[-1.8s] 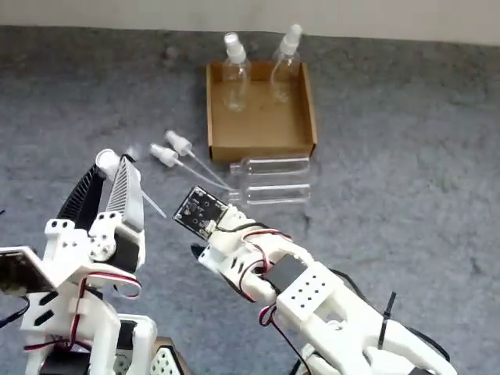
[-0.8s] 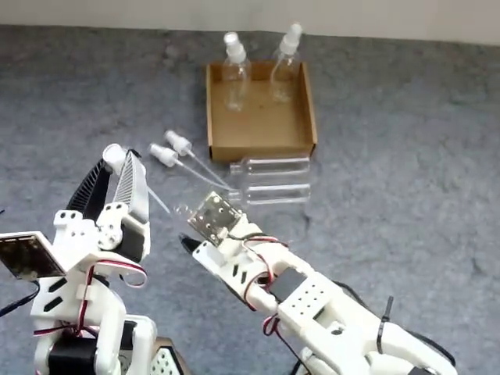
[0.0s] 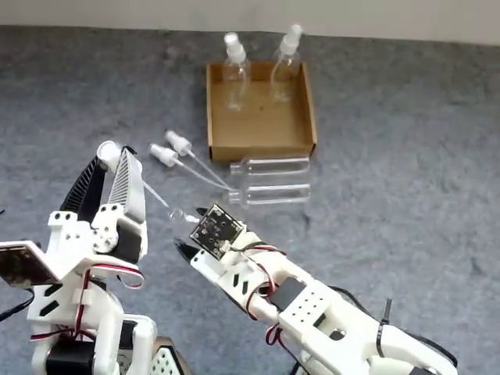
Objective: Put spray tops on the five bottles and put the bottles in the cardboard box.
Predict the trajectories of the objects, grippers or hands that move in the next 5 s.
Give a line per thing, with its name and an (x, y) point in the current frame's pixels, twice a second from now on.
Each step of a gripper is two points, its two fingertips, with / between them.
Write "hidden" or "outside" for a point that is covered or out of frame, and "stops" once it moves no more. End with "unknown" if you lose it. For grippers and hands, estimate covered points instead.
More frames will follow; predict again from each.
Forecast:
white spray top with tube: (131, 174) (133, 175) (143, 179) (156, 185) (187, 193) (205, 197) (206, 194) stops
clear plastic bottle: (199, 235) (199, 235) (200, 235) (198, 234) (212, 224) (220, 218) stops
left gripper: (101, 154)/(127, 148) (102, 155)/(127, 148) (116, 158)/(140, 152) (132, 162)/(155, 157) (168, 169)/(191, 170) (182, 169)/(208, 172) (163, 158)/(196, 160) (145, 146)/(183, 147) (158, 147)/(193, 149) (163, 152)/(197, 155) (146, 153)/(180, 154)
right gripper: (174, 241)/(196, 209) (174, 241)/(196, 209) (175, 241)/(197, 209) (178, 241)/(201, 208) (190, 228)/(214, 198) (197, 220)/(223, 191) stops

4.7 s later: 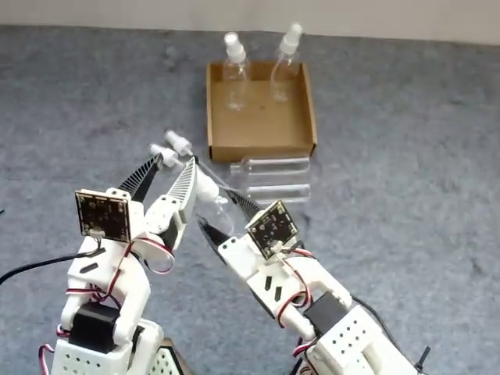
white spray top with tube: (208, 193) (207, 191) (215, 135) (222, 93) (227, 109) (232, 124) (229, 109) (228, 101) (274, 70) (275, 60) (287, 64)
clear plastic bottle: (221, 216) (221, 216) (225, 169) (228, 134) (234, 150) (240, 165) (235, 153) (231, 146) (272, 107) (275, 93) (285, 94)
left gripper: (161, 154)/(195, 157) (137, 152)/(171, 152) (160, 162)/(201, 170) (180, 171)/(225, 186) (183, 171)/(227, 191) (186, 172)/(229, 196) (181, 170)/(226, 190) (187, 173)/(232, 195) (191, 176)/(233, 194) (173, 175)/(215, 190) (165, 184)/(208, 202)
right gripper: (197, 216)/(225, 189) (196, 216)/(226, 187) (197, 164)/(233, 144) (200, 125)/(241, 112) (208, 142)/(248, 127) (216, 158)/(256, 142) (208, 139)/(251, 126) (203, 130)/(248, 118) (248, 90)/(291, 85) (254, 80)/(292, 77) (267, 81)/(302, 78)

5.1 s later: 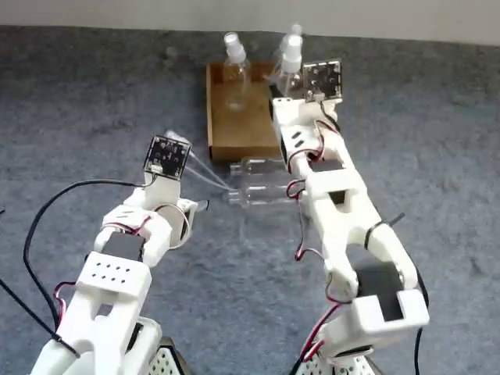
white spray top with tube: (291, 66) (290, 76) (295, 73) (300, 70) (302, 70) (311, 68) (321, 72) (320, 82) (319, 91) stops
clear plastic bottle: (287, 95) (286, 102) (290, 99) (294, 97) (294, 97) (294, 97) (289, 99) (277, 106) (268, 112) stops
right gripper: (270, 81)/(305, 79) (270, 92)/(303, 89) (275, 89)/(308, 87) (280, 86)/(312, 86) (281, 86)/(315, 86) (284, 86)/(322, 86) (287, 84)/(327, 84) (289, 81)/(330, 78) (294, 79)/(334, 76) (308, 82)/(343, 89) (321, 86)/(352, 102)

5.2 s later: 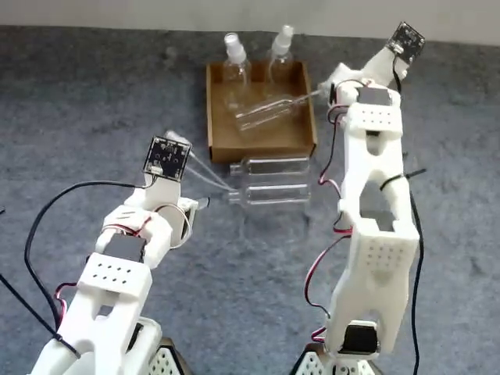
white spray top with tube: (322, 91) (322, 91) (322, 91) (322, 91) (322, 93) (328, 98) (349, 107) (377, 142) (371, 198) (358, 222) (356, 221)
clear plastic bottle: (268, 112) (268, 112) (268, 112) (268, 112) (268, 110) (268, 112) (268, 123) (267, 129) stops
right gripper: (327, 87)/(355, 107) (316, 87)/(342, 110) (328, 84)/(351, 109) (322, 85)/(344, 108) (322, 88)/(339, 105) (337, 93)/(348, 107) (361, 99)/(377, 106) (388, 119)/(404, 124) (372, 173)/(390, 177) (332, 189)/(353, 186) (294, 167)/(318, 154)

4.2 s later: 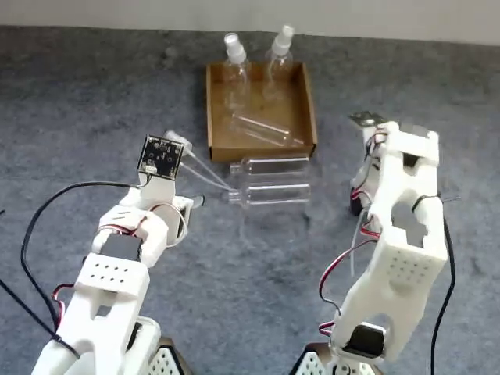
clear plastic bottle: (266, 130) (266, 130) (266, 130) (266, 130) (266, 130) (265, 130) (265, 130) (263, 129) (259, 130) (252, 134) (251, 129)
right gripper: (355, 202)/(373, 205) (317, 180)/(339, 173) (279, 159)/(304, 141) (249, 141)/(277, 116) (250, 142)/(276, 118) (250, 145)/(273, 120) (251, 145)/(272, 121) (251, 145)/(271, 122) (250, 146)/(269, 123) (249, 147)/(269, 125) (248, 140)/(271, 116)

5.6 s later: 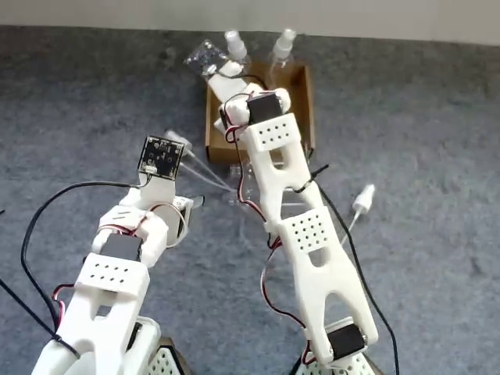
clear plastic bottle: hidden (250, 134) (250, 133) (248, 127) (258, 111) (335, 136) (374, 210) (298, 228) (248, 233) stops
left gripper: (159, 184)/(204, 200) (159, 184)/(204, 200) (159, 184)/(204, 200) (159, 184)/(204, 200) (159, 184)/(204, 200) (159, 184)/(204, 200) (128, 186)/(173, 196) (72, 194)/(117, 198) (78, 205)/(117, 217) (125, 210)/(159, 233) (167, 214)/(195, 244)
right gripper: (234, 146)/(259, 119) (239, 150)/(260, 123) (242, 150)/(260, 125) (243, 143)/(261, 120) (255, 127)/(274, 104) (328, 151)/(348, 127) (365, 226)/(382, 198) (294, 246)/(304, 215) (259, 243)/(271, 214) (299, 224)/(324, 201) (347, 209)/(381, 197)

